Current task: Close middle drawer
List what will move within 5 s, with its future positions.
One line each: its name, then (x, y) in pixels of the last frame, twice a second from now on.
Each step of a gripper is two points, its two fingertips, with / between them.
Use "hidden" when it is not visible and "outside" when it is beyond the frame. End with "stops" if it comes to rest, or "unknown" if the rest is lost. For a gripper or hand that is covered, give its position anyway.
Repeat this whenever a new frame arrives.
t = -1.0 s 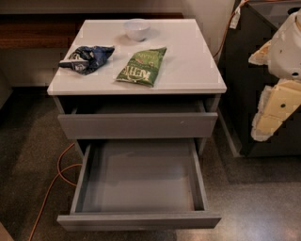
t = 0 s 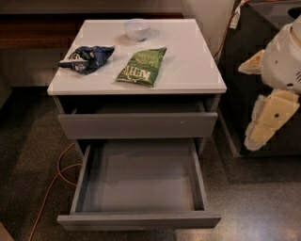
robot gripper: (239, 70)/(250, 147) (217, 98)/(230, 177) (197, 131)/(211, 204) (182, 150)/(193, 219) (176, 156)/(187, 225) (171, 167)/(180, 224) (165, 188)/(170, 215) (162, 205)/(165, 215) (159, 218)/(161, 222) (155, 226)/(157, 229) (152, 232)/(155, 235)

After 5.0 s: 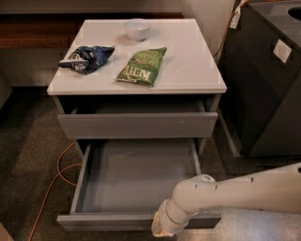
gray drawer: (140, 185) (140, 185) (140, 183) (140, 174) (140, 162) (140, 162) (140, 159) (140, 154) (141, 148) (141, 143) (141, 139)
robot gripper: (152, 232)/(155, 235) (154, 231)/(156, 233) (157, 226)/(159, 229) (160, 213)/(162, 216) (160, 196)/(162, 199) (160, 196)/(162, 199) (159, 192)/(161, 195) (158, 186)/(160, 189) (157, 178)/(159, 181) (155, 170)/(157, 173) (154, 164)/(156, 167)

